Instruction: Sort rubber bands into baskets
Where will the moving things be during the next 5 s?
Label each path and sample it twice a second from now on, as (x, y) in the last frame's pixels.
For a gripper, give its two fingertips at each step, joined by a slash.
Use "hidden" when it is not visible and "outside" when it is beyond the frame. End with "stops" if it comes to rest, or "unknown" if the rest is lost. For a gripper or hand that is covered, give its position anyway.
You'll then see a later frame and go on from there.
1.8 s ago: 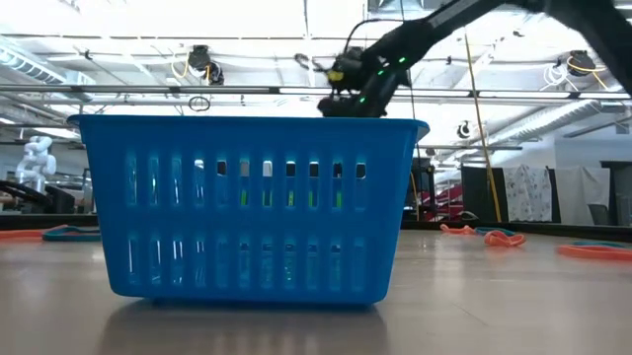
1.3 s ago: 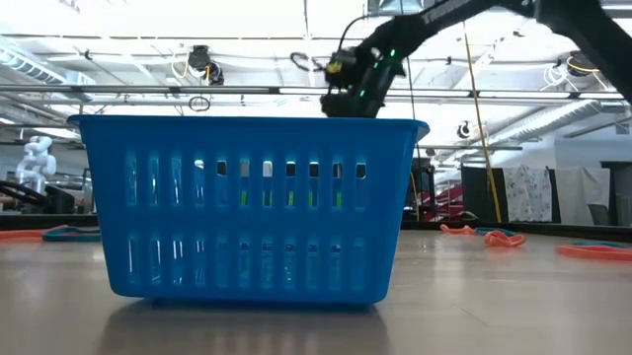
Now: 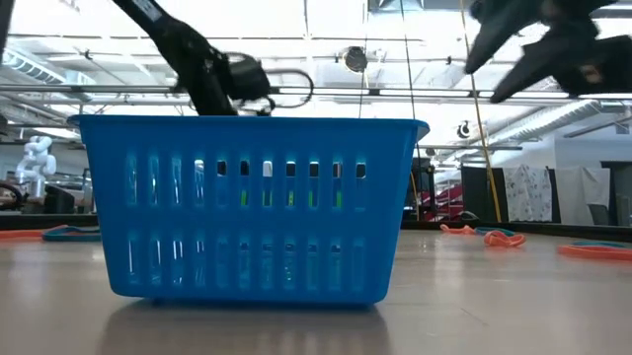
robot's left gripper: (253, 191)/(253, 193) (262, 215)/(259, 219) (272, 228)/(267, 232) (279, 222)/(272, 226) (264, 240)/(263, 240) (250, 210)/(250, 210) (202, 151)/(202, 151) (69, 29)/(69, 29) outside outside outside
robot's right gripper: (469, 76)/(490, 101) (503, 108)/(529, 133) (510, 119)/(535, 141) (519, 121)/(543, 143) (526, 121)/(549, 144) (535, 119)/(555, 142) (516, 105)/(528, 129) (499, 65)/(505, 98) outside outside outside

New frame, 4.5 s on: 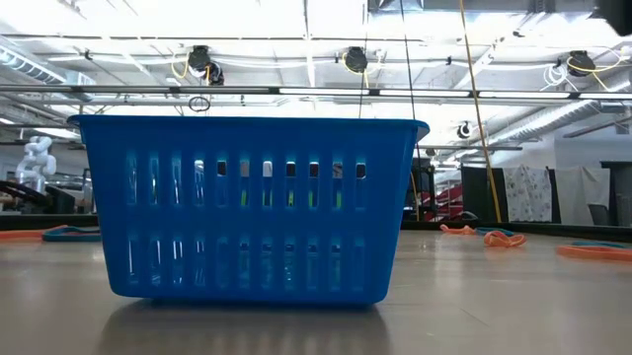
robot's right gripper: outside outside outside outside outside (526, 79)/(526, 79) outside outside outside outside outside

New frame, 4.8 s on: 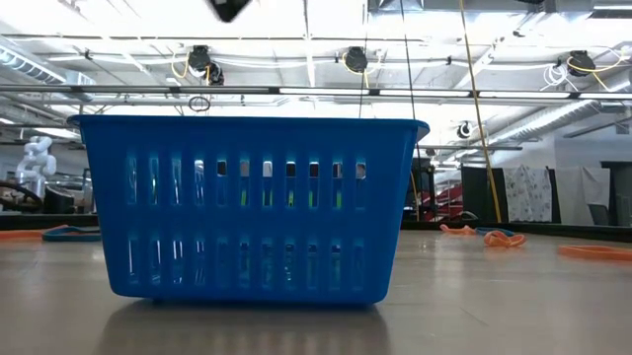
teal rubber band: (79, 235) (79, 235) (79, 235) (79, 235) (79, 235) (79, 235) (79, 235) (79, 235) (79, 223) (53, 155) (14, 79)
robot's left gripper: outside outside outside outside outside (114, 155)/(95, 150) (117, 206)/(96, 203) (115, 237)/(100, 235) (94, 251)/(92, 251) (103, 141)/(102, 140) outside
robot's right gripper: outside outside/(427, 6) outside/(414, 31) outside/(420, 26) outside/(427, 21) outside/(415, 30) outside/(431, 33) (438, 23)/(455, 73) (460, 38)/(471, 85) (475, 32)/(478, 81) (472, 31)/(462, 76)

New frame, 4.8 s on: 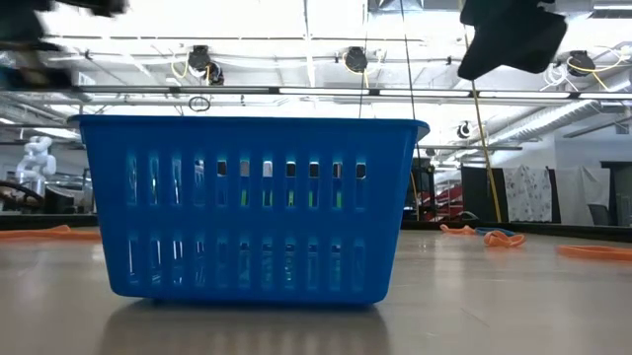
robot's left gripper: outside outside outside (172, 96)/(161, 90) (221, 190)/(221, 190) (180, 224)/(183, 225) (183, 229)/(186, 232) (169, 224)/(170, 224) (117, 146)/(117, 146) outside outside
robot's right gripper: (469, 30)/(466, 77) (477, 32)/(462, 75) (484, 45)/(468, 85) (525, 70)/(552, 111) (428, 76)/(463, 110) (415, 105)/(439, 129) (401, 117)/(420, 137) (397, 115)/(416, 135) (377, 107)/(394, 128) (326, 95)/(342, 116) (329, 147)/(344, 158)

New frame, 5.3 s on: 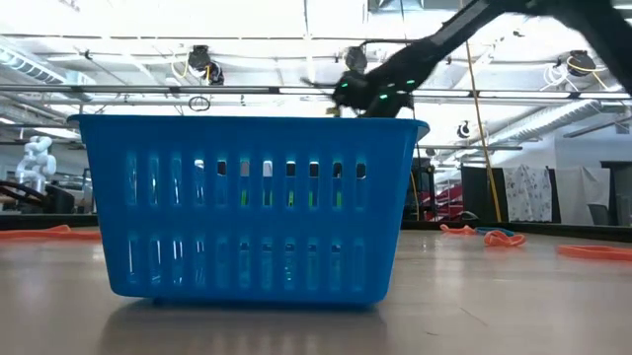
robot's left gripper: outside outside outside outside outside outside outside outside (146, 140)/(141, 125) (282, 177)/(291, 172) (306, 220)/(318, 220)
robot's right gripper: (325, 184)/(340, 192) (304, 210)/(318, 214) (309, 226)/(324, 225) (310, 226)/(322, 225) (302, 221)/(317, 222) (298, 219)/(309, 219) (294, 214)/(303, 213) (308, 164)/(316, 165) (360, 97)/(368, 101) (423, 101)/(435, 112) (439, 105)/(452, 119)

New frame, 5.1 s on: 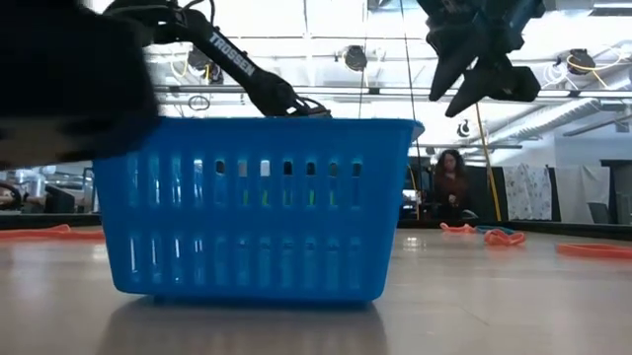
teal rubber band: (494, 230) (494, 227) (494, 228) (494, 231) (494, 232) (494, 232) (494, 232) (494, 232) (493, 232) (481, 224) (437, 187)
robot's left gripper: (309, 225)/(321, 223) (304, 228)/(316, 225) (307, 228)/(314, 227) (314, 227)/(314, 227) (287, 159)/(287, 159) (197, 54)/(197, 54) outside outside outside outside (64, 17)/outside
robot's right gripper: (435, 102)/(449, 117) (423, 91)/(437, 108) (410, 72)/(423, 92) (408, 60)/(420, 82) (412, 50)/(422, 72) (455, 126)/(467, 135) (501, 207)/(514, 206) (498, 231)/(510, 231) (499, 241)/(508, 241) (497, 236)/(497, 236) (429, 168)/(429, 168)

